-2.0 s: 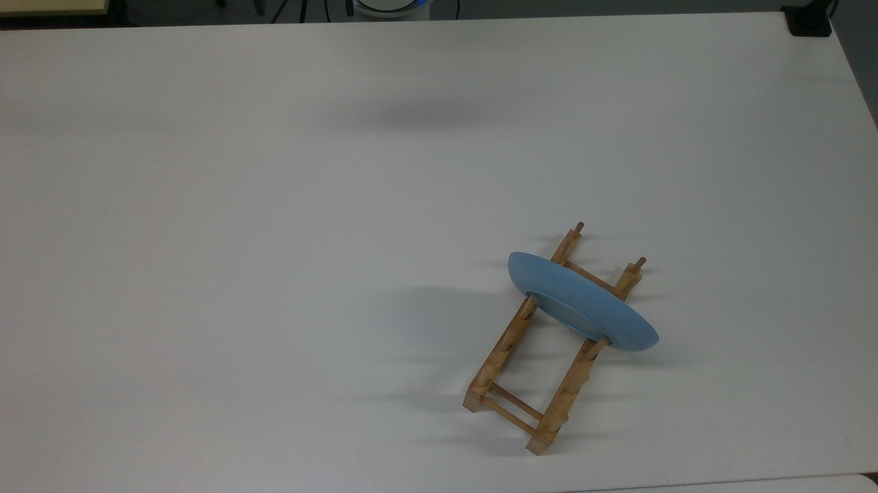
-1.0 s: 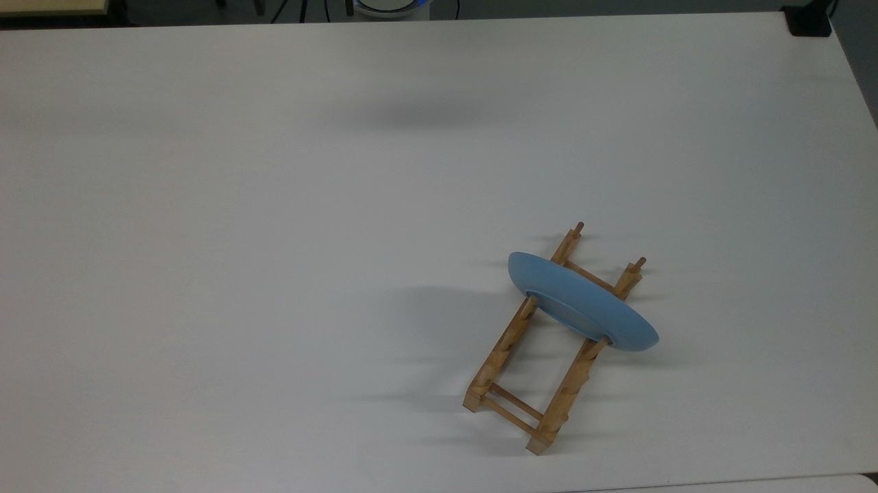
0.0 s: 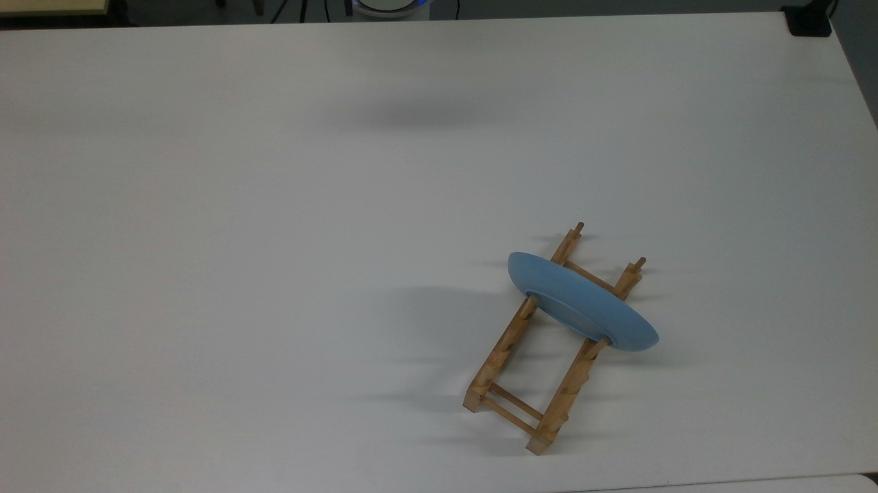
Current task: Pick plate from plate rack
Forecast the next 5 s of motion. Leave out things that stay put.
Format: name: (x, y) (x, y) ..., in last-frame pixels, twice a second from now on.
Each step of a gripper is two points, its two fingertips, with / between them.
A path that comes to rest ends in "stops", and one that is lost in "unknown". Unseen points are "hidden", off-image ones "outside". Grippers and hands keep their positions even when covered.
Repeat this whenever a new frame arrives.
blue plate: (583, 301) (583, 301) (583, 301) (583, 301) (583, 301) (583, 301) (583, 301) (600, 316) (599, 325) stops
wooden plate rack: (556, 338) (556, 338) (556, 338) (556, 338) (556, 338) (556, 338) (556, 338) (564, 348) (569, 358) stops
gripper: (264, 9)/(346, 11) (266, 14)/(348, 11) (306, 71)/(384, 58) (363, 141)/(444, 128) (486, 236)/(561, 231) (515, 269)/(572, 268) (527, 272)/(560, 272) (533, 274)/(549, 273) (537, 268)/(553, 267) (537, 256)/(557, 255) (516, 257)/(575, 255)

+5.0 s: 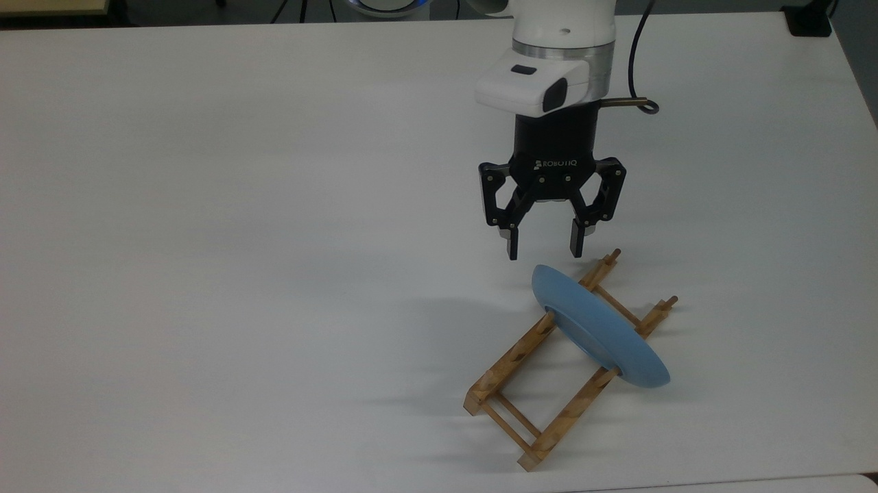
blue plate: (601, 326) (601, 326) (601, 326) (616, 312) (617, 310) (623, 307) (630, 284) (598, 266) (517, 224) (450, 145) (389, 105)
wooden plate rack: (569, 360) (569, 360) (569, 360) (583, 346) (583, 346) (583, 345) stops
gripper: (515, 257)/(573, 255) (521, 271)/(578, 268) (531, 279)/(559, 279) (539, 280)/(546, 280) (540, 280)/(546, 280) (543, 278)/(549, 278) (558, 262)/(564, 262) (517, 233)/(523, 234) (435, 188)/(442, 189) (372, 105)/(378, 105) (316, 94)/(321, 93)

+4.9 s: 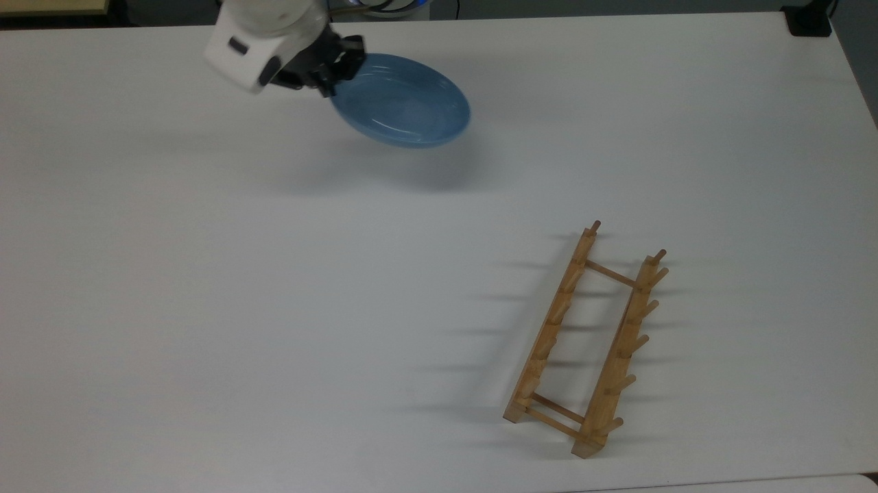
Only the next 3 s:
blue plate: (401, 101) (356, 116) (348, 152) (340, 168) stops
gripper: (327, 91)/(333, 90) (290, 115)/(294, 114) (284, 150)/(289, 149) (276, 171)/(282, 169) (239, 165)/(288, 155) (225, 99)/(289, 108) (262, 23)/(335, 34)

